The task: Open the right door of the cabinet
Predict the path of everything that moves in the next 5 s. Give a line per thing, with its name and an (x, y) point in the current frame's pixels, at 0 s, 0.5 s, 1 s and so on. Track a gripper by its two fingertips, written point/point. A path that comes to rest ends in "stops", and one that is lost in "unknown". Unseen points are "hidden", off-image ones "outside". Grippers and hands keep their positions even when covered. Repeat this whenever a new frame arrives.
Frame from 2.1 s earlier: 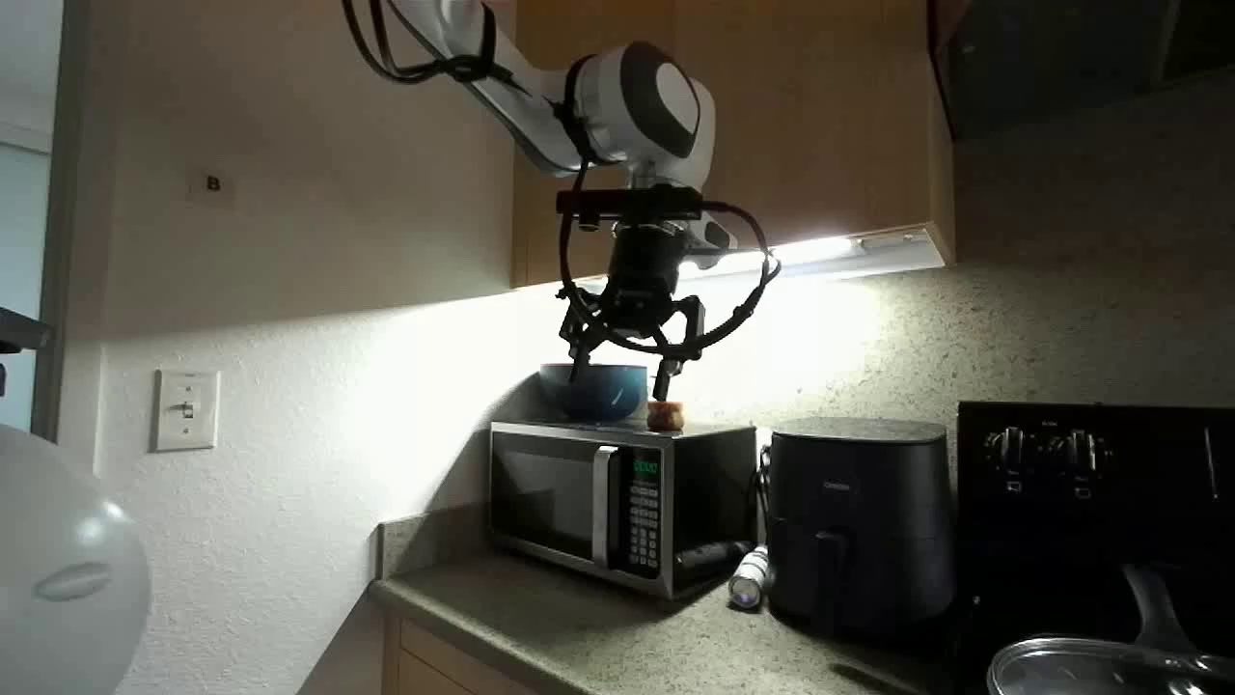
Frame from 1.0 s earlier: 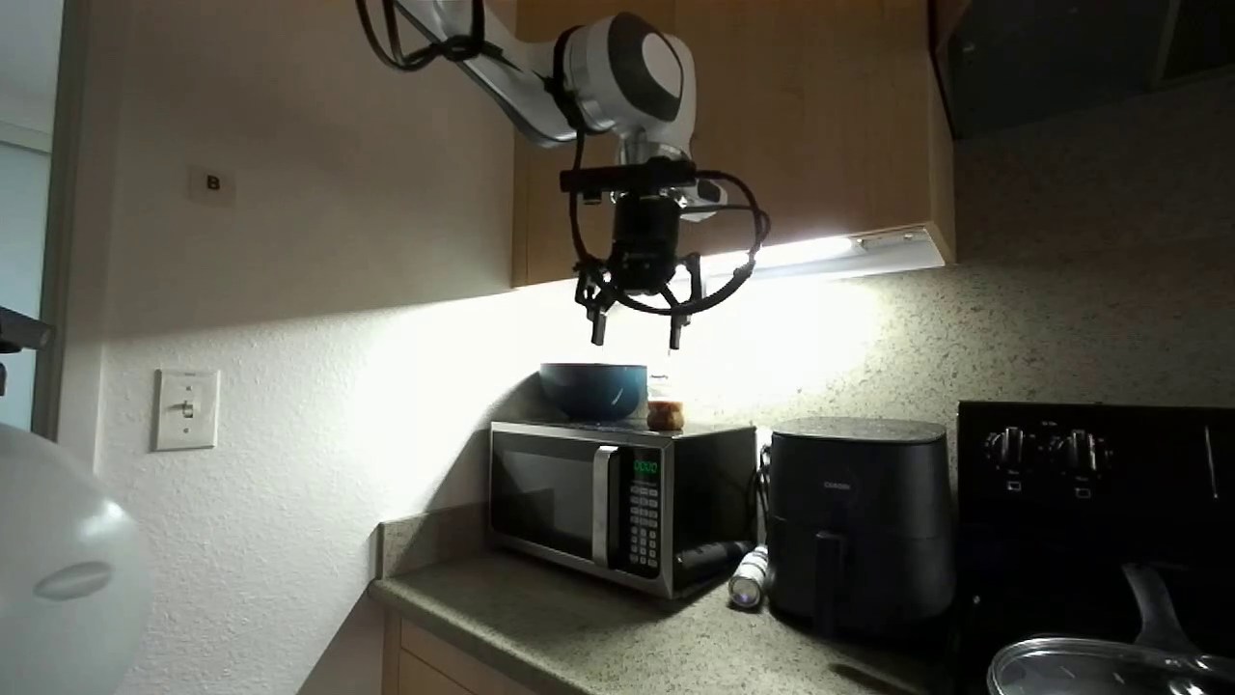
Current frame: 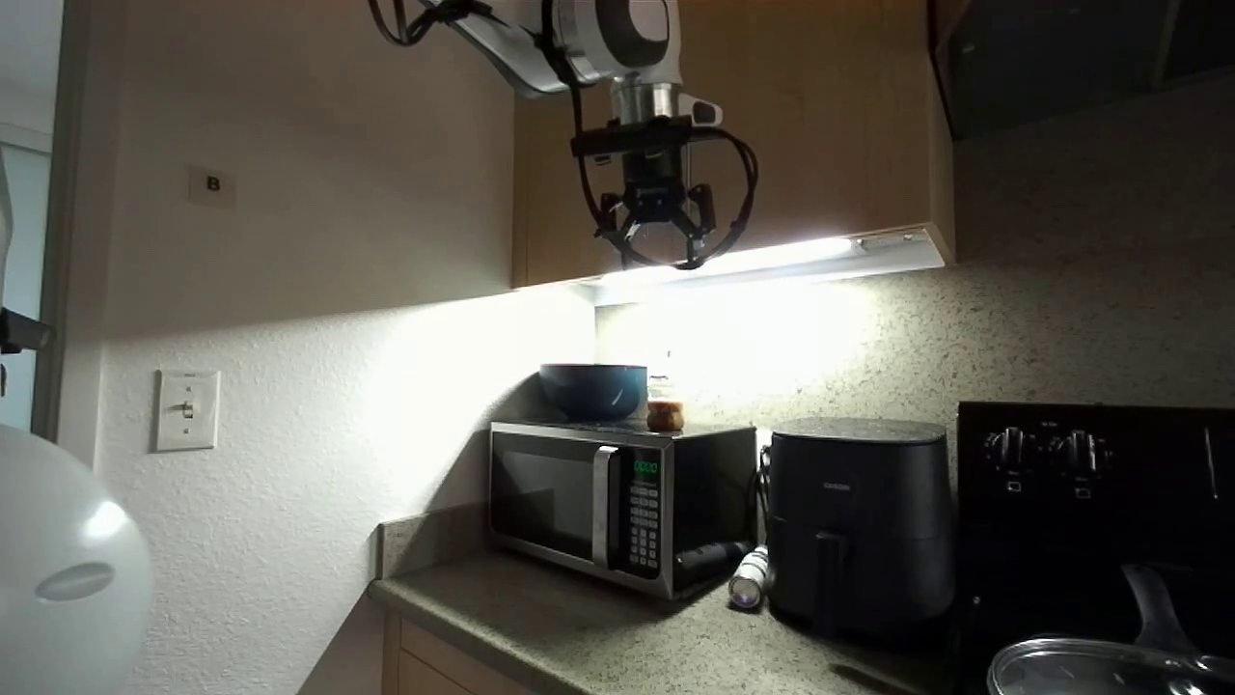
gripper: (691, 269)/(631, 271) (704, 209)/(651, 210) (712, 195)/(661, 194) (719, 179)/(672, 177) (715, 176)/(668, 174) (710, 183)/(676, 183) (695, 186)/(684, 186) (691, 184)/(683, 184) (688, 149)/(682, 150) (688, 151)/(676, 152) (697, 167)/(660, 168)

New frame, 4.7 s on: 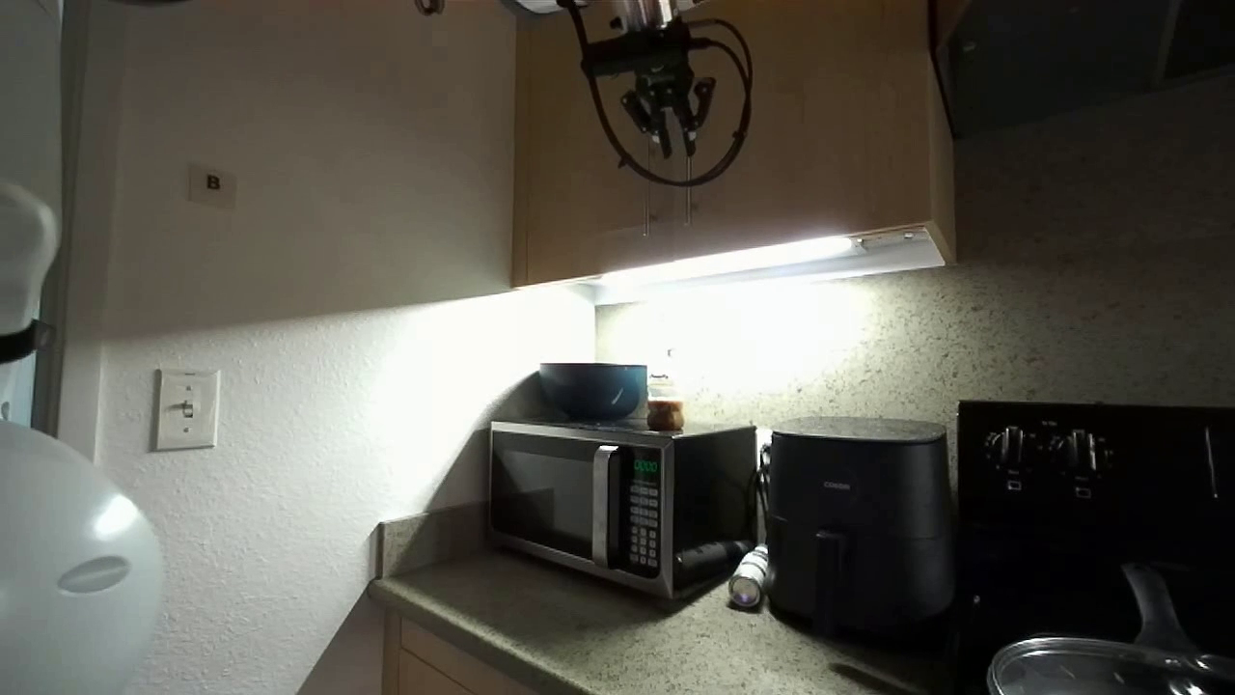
gripper: (692, 155)/(670, 156) (700, 170)/(658, 171) (709, 170)/(660, 172) (713, 180)/(665, 181) (711, 187)/(677, 188) (697, 189)/(687, 189) (692, 186)/(684, 186) (683, 175)/(674, 176) (682, 174)/(673, 175) (681, 170)/(673, 171) (678, 162)/(671, 163)

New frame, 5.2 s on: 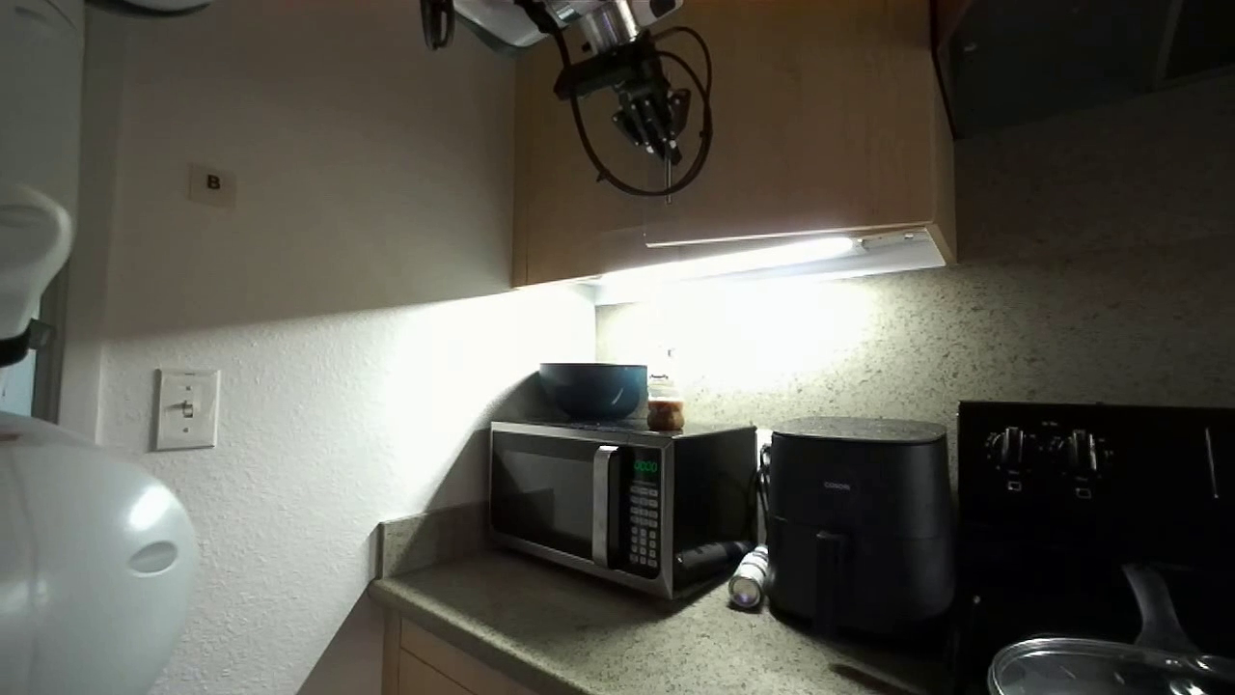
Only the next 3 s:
gripper: (677, 162)/(670, 164) (678, 158)/(670, 160) (676, 139)/(669, 142) (676, 141)/(669, 144) (676, 120)/(670, 124) (672, 118)/(666, 122) (673, 107)/(667, 112)

